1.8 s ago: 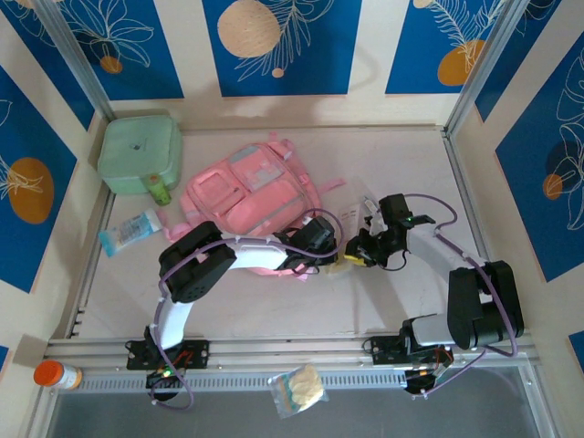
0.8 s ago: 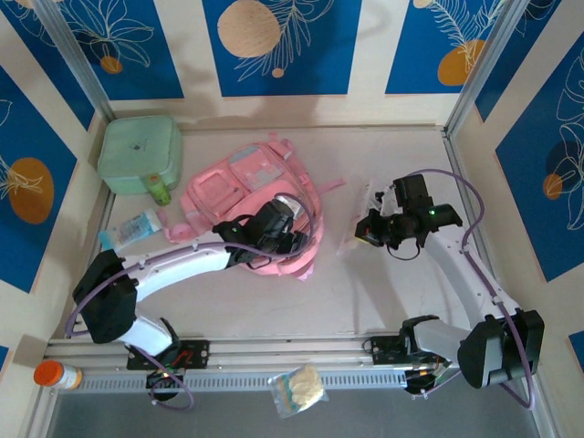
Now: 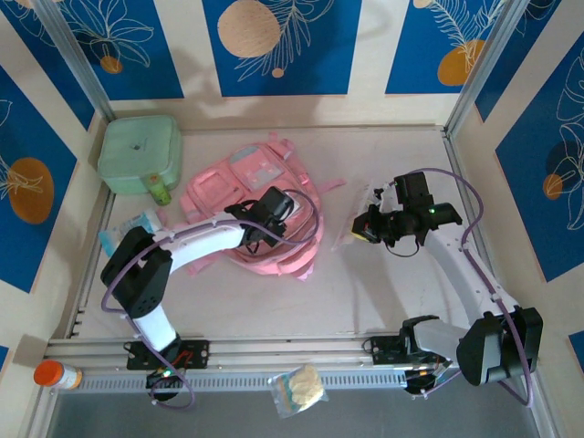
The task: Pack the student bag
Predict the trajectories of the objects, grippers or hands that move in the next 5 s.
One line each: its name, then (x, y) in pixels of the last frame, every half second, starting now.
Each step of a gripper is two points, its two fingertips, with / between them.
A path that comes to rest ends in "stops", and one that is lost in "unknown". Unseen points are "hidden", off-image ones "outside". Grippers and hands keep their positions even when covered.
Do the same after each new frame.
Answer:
clear flat stationery pouch: (352, 217) (338, 213) (301, 210) (267, 206) (265, 216) (263, 213) hidden hidden hidden hidden hidden
robot's left gripper: (268, 220)/(275, 226) (268, 198)/(268, 198) (263, 186)/(263, 186) (260, 184)/(260, 184) (257, 181)/(257, 181) (258, 181)/(258, 181) (259, 182)/(259, 182) (263, 195)/(267, 194) (235, 216)/(251, 213) (207, 243)/(222, 235) (215, 237)/(222, 229)
robot's right gripper: (353, 231)/(353, 231) (338, 227)/(338, 227) (291, 214)/(292, 214) (268, 209)/(268, 209) (266, 221)/(266, 221) (272, 211)/(279, 216) (269, 212)/(269, 212) (308, 208)/(309, 209) (314, 231)/(323, 232) (258, 249)/(272, 249) (258, 248)/(272, 249)

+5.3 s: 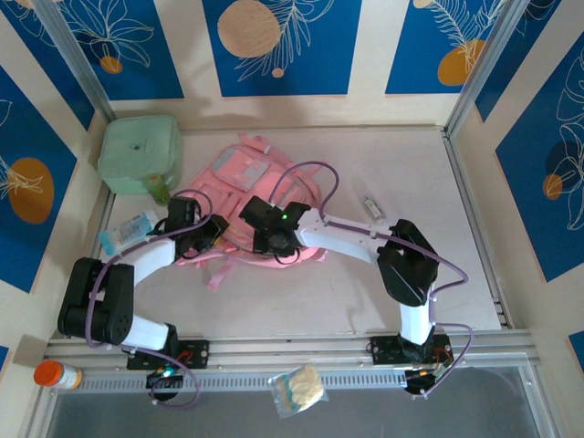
pink backpack: (255, 206) (261, 205) (266, 204) (267, 204) (268, 203) (269, 203) (271, 202) (273, 201) (273, 200) (271, 198) (270, 196)
robot's left gripper: (221, 235)/(227, 227) (239, 230)/(239, 230) (250, 226)/(250, 226) (251, 224)/(252, 224) (252, 224)/(252, 224) (253, 221)/(253, 220) (248, 216)/(248, 216) (249, 215)/(249, 215) (248, 213)/(248, 213) (242, 200)/(242, 200) (231, 202)/(239, 196)
robot's right gripper: (264, 246)/(277, 247) (269, 241)/(285, 243) (262, 243)/(274, 246) (264, 245)/(270, 247) (266, 242)/(273, 244) (270, 240)/(271, 240) (286, 244)/(287, 244) (286, 247)/(290, 246) (288, 245)/(289, 245) (296, 241)/(296, 240) (265, 239)/(265, 239)

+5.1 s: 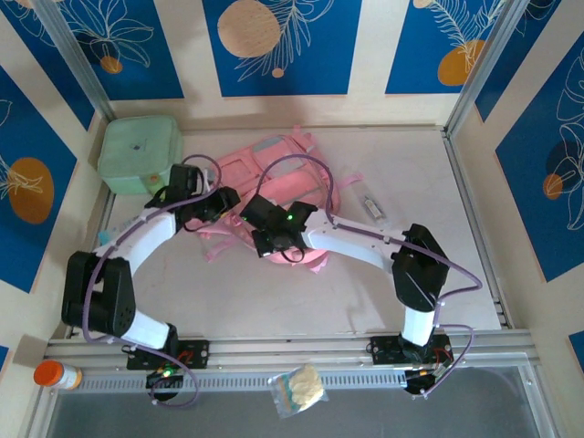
pink backpack: (269, 196) (270, 196) (271, 196) (272, 196) (273, 194) (274, 193) (275, 191) (274, 192) (274, 195) (273, 198) (288, 207)
robot's left gripper: (231, 207)/(239, 200) (241, 220)/(247, 213) (249, 233)/(254, 226) (248, 236)/(253, 228) (256, 229)/(257, 228) (257, 221)/(257, 220) (259, 213)/(259, 213) (259, 213)/(259, 212) (257, 212)/(257, 211) (243, 217)/(243, 217) (233, 194)/(237, 190)
robot's right gripper: (270, 241)/(271, 241) (267, 248)/(279, 249) (270, 248)/(283, 249) (274, 250)/(287, 252) (274, 247)/(288, 249) (277, 236)/(290, 239) (270, 231)/(282, 235) (273, 231)/(282, 234) (282, 233)/(282, 233) (308, 233)/(309, 233) (269, 243)/(269, 243)

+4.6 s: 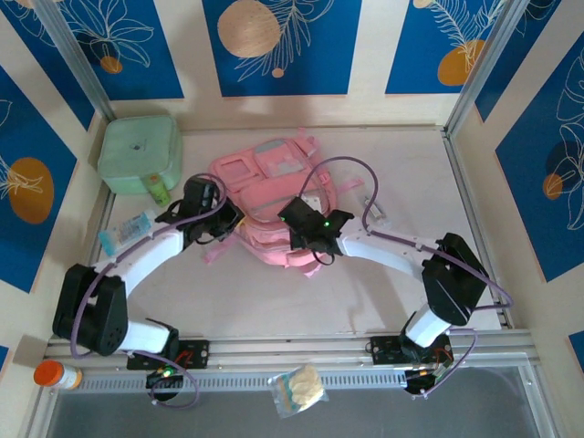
pink backpack: (273, 199) (292, 209) (293, 209) (294, 208) (284, 208) (271, 208) (267, 206) (268, 207) (268, 207) (268, 207) (273, 201)
small clear plastic case: (371, 205) (381, 215) (382, 217) (382, 217) (382, 217) (382, 217) hidden hidden hidden hidden hidden
robot's left gripper: (241, 217)/(241, 216) (227, 197)/(233, 191) (240, 231)/(244, 223) (249, 228)/(249, 228) (224, 220)/(224, 220) (214, 211)/(214, 211) (209, 208)/(212, 205) (228, 220)/(234, 215) (250, 235)/(258, 229) (251, 244)/(268, 233) (247, 226)/(265, 217)
robot's right gripper: (307, 233)/(307, 233) (264, 244)/(264, 244) (265, 244)/(265, 244) (267, 245)/(267, 245) (290, 251)/(290, 251) (314, 225)/(315, 225) (314, 219)/(317, 218) (297, 209)/(308, 211) (284, 212)/(295, 215) (287, 214)/(287, 214) (284, 206)/(284, 206)

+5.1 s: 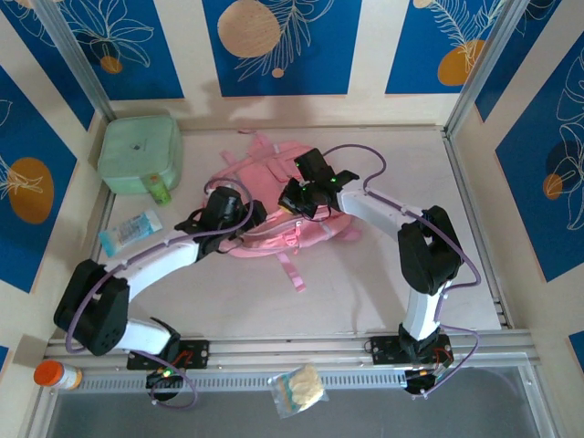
pink backpack: (275, 200) (275, 200) (275, 200) (275, 200) (275, 200) (275, 200) (273, 200) (266, 202) (271, 204) (271, 204) (266, 208)
robot's left gripper: (242, 220)/(261, 211) (249, 233)/(275, 226) (243, 225)/(273, 215) (241, 228)/(260, 222) (255, 227)/(271, 222) (260, 225)/(267, 222) (262, 221)/(262, 221) (260, 229)/(261, 229) (267, 235)/(268, 235) stops
robot's right gripper: (283, 206)/(283, 206) (282, 205)/(283, 205) (282, 205)/(283, 205) (282, 205)/(283, 205) (282, 205)/(283, 205) (282, 205)/(282, 205) (282, 204)/(282, 204) (277, 199)/(277, 199) (298, 193)/(298, 193) (291, 214)/(303, 224) (277, 216)/(277, 217)

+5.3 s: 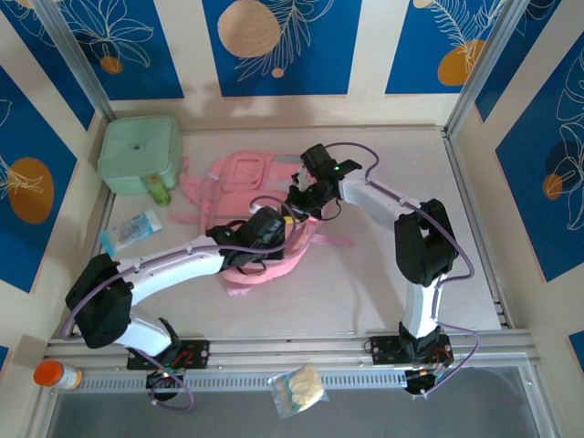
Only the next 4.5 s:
pink backpack: (258, 214) (273, 214) (272, 209) stops
robot's left gripper: (277, 245)/(278, 245) (277, 242)/(277, 242) (234, 238)/(234, 238) (249, 241)/(249, 241) (252, 250)/(265, 252) (277, 247)/(293, 249) (275, 246)/(293, 249) (273, 245)/(292, 248) (271, 242)/(291, 244) (268, 243)/(290, 245)
robot's right gripper: (284, 218)/(285, 218) (308, 207)/(308, 207) (310, 204)/(310, 204) (309, 192)/(317, 193) (361, 185)/(385, 196) (375, 196)/(399, 211) (367, 217)/(393, 232) (365, 224)/(391, 233) (364, 227)/(388, 232) (369, 228)/(386, 232)

